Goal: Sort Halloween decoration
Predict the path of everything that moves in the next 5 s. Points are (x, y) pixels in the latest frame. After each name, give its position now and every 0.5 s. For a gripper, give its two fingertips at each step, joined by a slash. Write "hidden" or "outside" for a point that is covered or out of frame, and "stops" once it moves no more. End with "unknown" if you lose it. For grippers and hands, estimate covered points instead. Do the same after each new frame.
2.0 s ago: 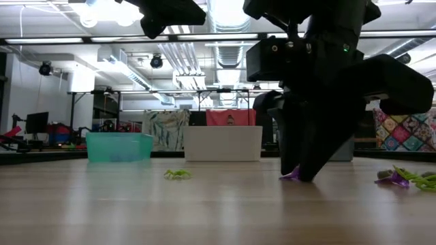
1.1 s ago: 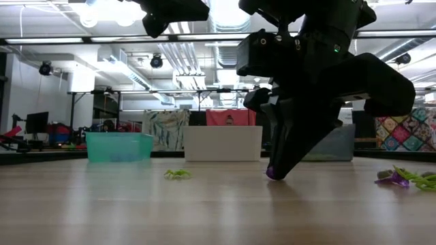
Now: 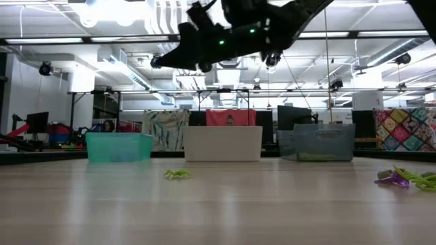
purple plastic ring: (155, 62) (137, 96) (132, 118) (119, 158) (119, 158) (119, 158) (119, 158) hidden hidden hidden hidden
robot's left gripper: outside outside outside outside outside (130, 21)/(128, 20) (147, 66)/(145, 66) (170, 164)/(168, 167) (169, 172)/(167, 175) stops
robot's right gripper: (161, 62)/(161, 62) (142, 93)/(142, 93) (138, 113)/(139, 113) (143, 106)/(148, 108) (197, 78)/(198, 80) (233, 33)/(232, 37) (246, 63)/(245, 66) (220, 109)/(221, 112) (207, 147)/(218, 156) (184, 162)/(198, 171) (178, 169)/(188, 175)

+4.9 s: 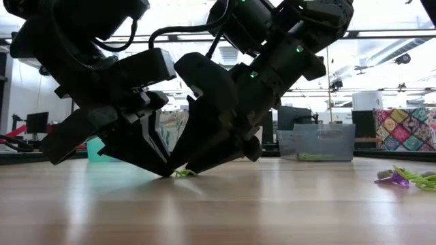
green toy spider: (185, 174) (180, 175) (175, 171) (183, 169) (196, 171) (197, 171) (198, 171) (199, 171) stops
robot's left gripper: (169, 175)/(168, 177) (170, 171)/(168, 174) (151, 145)/(149, 147) (153, 96)/(151, 96) (158, 99)/(156, 99) (185, 158)/(185, 160) (184, 159)/(184, 161) (190, 163)/(189, 165) (186, 171)/(186, 173) stops
robot's right gripper: (177, 168)/(189, 175) (183, 173)/(184, 173) (185, 167)/(185, 167) (192, 146)/(192, 146) (220, 145)/(220, 145) (223, 156)/(223, 156) (216, 153)/(221, 157) (212, 150)/(221, 157) (202, 159)/(217, 169) (201, 165)/(210, 171) (208, 169)/(208, 169)

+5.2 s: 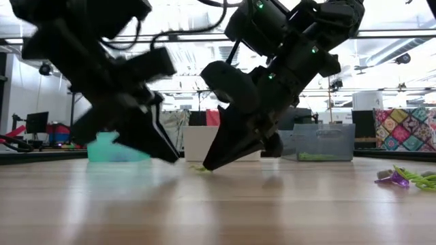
green toy spider: (201, 169) (241, 134) (288, 99) (314, 125) (313, 140) (313, 148) (312, 157) stops
robot's left gripper: (177, 159)/(176, 161) (166, 109)/(165, 109) (165, 69)/(164, 69) (167, 71)/(166, 71) (167, 71)/(166, 71) (168, 70)/(167, 70) (170, 67)/(170, 66) (182, 34)/(181, 32) stops
robot's right gripper: (210, 163)/(210, 163) (219, 145)/(219, 145) (294, 97)/(294, 97) (320, 124)/(320, 124) (313, 129)/(314, 129) (305, 107)/(307, 108) (306, 67)/(308, 69) (373, 95)/(373, 98) outside outside outside

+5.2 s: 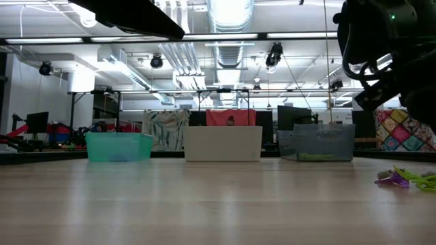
purple plastic ring: hidden hidden hidden hidden hidden (377, 148) (274, 122) (172, 96) (136, 111) (128, 136) (125, 157)
robot's left gripper: (182, 35)/(181, 35) (183, 47)/(182, 46) (183, 47)/(182, 47) (183, 47)/(182, 47) (183, 47)/(182, 46) (180, 31)/(180, 31) outside outside outside outside outside
robot's right gripper: outside outside outside outside outside (352, 139)/(352, 140) (210, 69)/(210, 69) (162, 80)/(162, 80) (136, 105)/(136, 105) (134, 116)/(139, 118) (155, 95)/(160, 99)

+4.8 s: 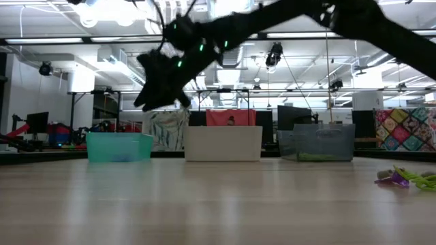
robot's left gripper: outside outside (56, 48)/(51, 43) outside outside outside outside outside outside outside (97, 71)/(97, 71)
robot's right gripper: (140, 103)/(146, 107) (178, 85)/(181, 88) (240, 65)/(240, 70) (294, 74)/(290, 79) (304, 74)/(300, 79) (307, 72)/(302, 77) (304, 73)/(300, 77) (302, 71)/(298, 76) (301, 70)/(297, 75) (302, 71)/(298, 76) (305, 73)/(301, 77)

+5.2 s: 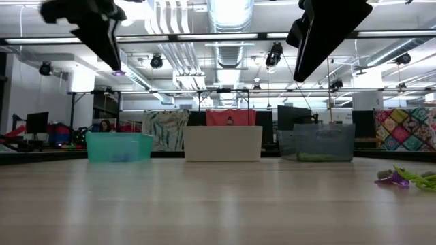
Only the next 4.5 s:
purple plastic ring: (119, 72) (125, 107) (133, 130) (132, 142) (130, 153) (129, 158) stops
robot's left gripper: (116, 68)/(116, 68) (124, 102)/(124, 102) (131, 125)/(131, 125) (134, 142)/(134, 142) (132, 141)/(134, 142) (141, 98)/(143, 98) (166, 39)/(167, 35) (171, 19)/(170, 13) (176, 26)/(176, 21) (178, 26)/(178, 21)
robot's right gripper: (305, 73)/(301, 77) (297, 73)/(294, 76) (295, 72)/(292, 76) (295, 72)/(292, 76) (296, 72)/(294, 77) (326, 84)/(326, 88) (415, 91)/(412, 94) outside outside outside

